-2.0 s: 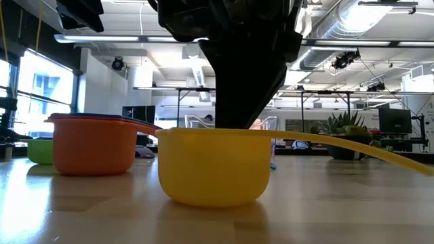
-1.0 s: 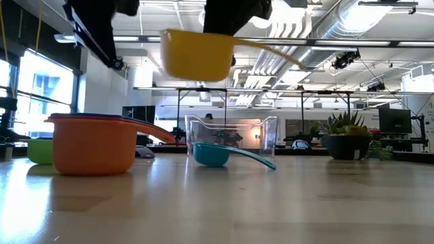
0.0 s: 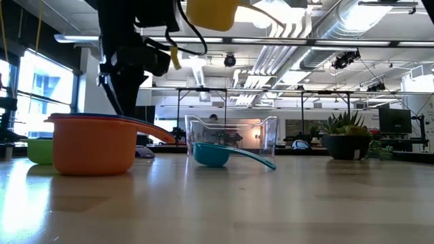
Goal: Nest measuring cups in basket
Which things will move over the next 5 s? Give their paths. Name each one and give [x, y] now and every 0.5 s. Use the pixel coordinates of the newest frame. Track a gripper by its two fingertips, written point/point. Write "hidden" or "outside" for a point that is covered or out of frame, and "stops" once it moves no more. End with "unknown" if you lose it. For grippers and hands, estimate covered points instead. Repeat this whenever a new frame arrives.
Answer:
yellow measuring cup: [218, 12] [218, 16] [220, 17] [225, 13] [219, 7] hidden hidden hidden [95, 46] [99, 71] [98, 86]
orange measuring cup: [98, 145] [98, 145] [98, 145] [93, 146] [90, 146] stops
robot's left gripper: [127, 122]/[131, 122] [139, 140]/[145, 138] [145, 146]/[152, 143] [147, 144]/[151, 139] [146, 136]/[149, 129] [130, 101]/[133, 95] [95, 77]/[98, 71] [69, 67]/[74, 64] [70, 66]/[75, 63] [73, 66]/[78, 63] [77, 66]/[82, 62]
robot's right gripper: [213, 9]/[213, 9] [212, 13]/[212, 13] [214, 14]/[214, 14] [214, 14]/[214, 14] [213, 8]/[213, 8] outside outside outside [99, 52]/[99, 52] [101, 73]/[101, 73] [101, 87]/[101, 87]

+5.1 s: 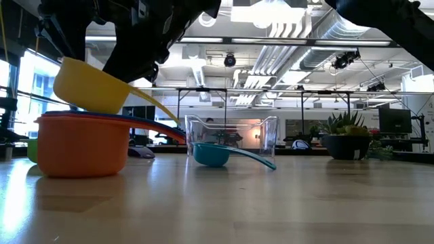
yellow measuring cup: [97, 89] [96, 103] [95, 117] [94, 128] stops
green measuring cup: [52, 150] [52, 150] [52, 150] [52, 150] [52, 150] [52, 150] [52, 150] [52, 150] hidden [99, 79] [100, 47]
robot's left gripper: [77, 66]/[83, 62] [78, 66]/[83, 62] [78, 66]/[83, 62] [67, 81]/[72, 79] [58, 109]/[64, 107] [54, 132]/[59, 131] [50, 146]/[55, 147] [60, 150]/[61, 150] [80, 135]/[80, 135] [102, 92]/[102, 92] [107, 68]/[107, 67]
robot's right gripper: [101, 88]/[101, 88] [100, 87]/[102, 90] [109, 85]/[111, 89] [137, 44]/[139, 49] [158, 25]/[160, 30] [164, 26]/[165, 30] [165, 27]/[166, 31] [167, 31]/[168, 35] [171, 38]/[174, 41] [198, 32]/[203, 33] [205, 29]/[210, 31]

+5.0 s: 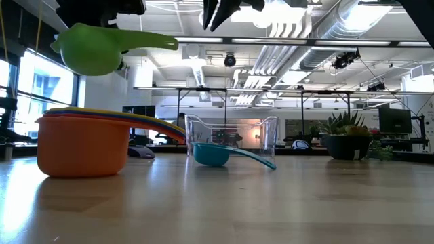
green measuring cup: [100, 47] [92, 68] [89, 89] [90, 101] [88, 112] [87, 120] stops
robot's left gripper: [107, 68]/[107, 67] [101, 86]/[101, 85] [101, 106]/[100, 105] [103, 108]/[102, 108] [104, 109]/[101, 107] [105, 108]/[100, 106] [87, 106]/[82, 104] [93, 86]/[90, 84] [97, 74]/[96, 72] [99, 77]/[99, 75] [101, 78]/[102, 76]
robot's right gripper: [205, 29]/[210, 31] [204, 30]/[209, 32] [204, 29]/[210, 30] [205, 27]/[211, 29] [205, 27]/[211, 29] [206, 28]/[211, 29] [217, 36]/[222, 37] [223, 57]/[228, 58] [213, 94]/[218, 96] [207, 96]/[214, 98] [217, 133]/[223, 134]

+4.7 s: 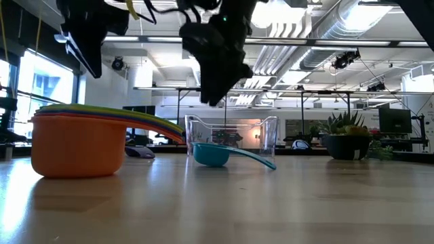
teal measuring cup: [220, 155] [220, 155] [220, 155] [222, 155] [224, 155] [214, 136] [186, 85] [173, 58] [158, 34] [131, 7] [123, 2]
robot's left gripper: [100, 77]/[101, 76] [101, 78]/[102, 77] [101, 78]/[103, 77] [102, 79]/[104, 77] [94, 79]/[97, 77] [95, 78]/[97, 76] [88, 80]/[90, 78] [87, 79]/[88, 77] [78, 75]/[79, 73] [58, 68]/[59, 64] [33, 60]/[34, 55]
robot's right gripper: [205, 104]/[212, 107] [221, 143]/[226, 143] [216, 143]/[221, 143] [213, 143]/[220, 143] [221, 152]/[227, 151] [216, 137]/[216, 137] [188, 83]/[188, 83] [178, 60]/[178, 60] [172, 45]/[172, 45] [130, 1]/[130, 1] [124, 5]/[124, 5]

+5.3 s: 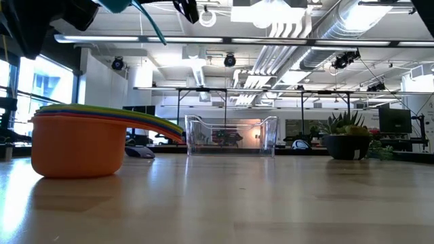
teal measuring cup: [121, 2] [113, 6] [98, 47] [100, 74] [102, 78] [101, 83] [98, 85] [92, 112] [91, 117] stops
robot's left gripper: [31, 59]/[34, 55] [32, 60]/[35, 56] [35, 60]/[38, 57] [35, 61]/[39, 57] [35, 61]/[39, 57] [36, 61]/[39, 57] [35, 61]/[39, 57] [35, 61]/[39, 57] [49, 64]/[51, 61] [74, 72]/[74, 69] [97, 84]/[103, 82]
robot's right gripper: outside [118, 5]/[118, 5] [110, 51]/[110, 51] [110, 74]/[110, 74] [109, 73]/[110, 74] [107, 76]/[108, 77] [105, 78]/[106, 79] [99, 73]/[104, 77] [99, 53]/[105, 59] [111, 30]/[119, 38] [134, 27]/[140, 33]

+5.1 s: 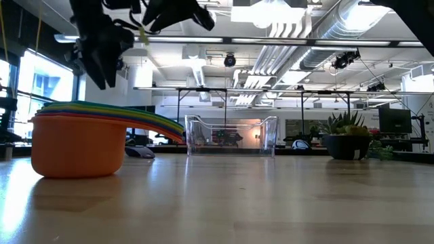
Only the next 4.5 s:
small purple measuring cup: [140, 152] [140, 152] [140, 152] [140, 151] [140, 150] [122, 128] [103, 106] [71, 81] [20, 90] [2, 105]
robot's left gripper: [104, 88]/[112, 86] [121, 113]/[131, 113] [124, 136]/[135, 136] [124, 146]/[136, 147] [129, 148]/[132, 148] [121, 143]/[122, 143] [108, 107]/[108, 107] [80, 87]/[80, 87] [21, 92]/[21, 92] outside
robot's right gripper: [145, 26]/[151, 32] [179, 46]/[183, 49] [185, 54]/[188, 56] [185, 53]/[188, 55] [183, 53]/[186, 55] [183, 53]/[186, 55] [183, 53]/[186, 55] [186, 53]/[189, 56] [177, 40]/[182, 44] [172, 16]/[178, 22]

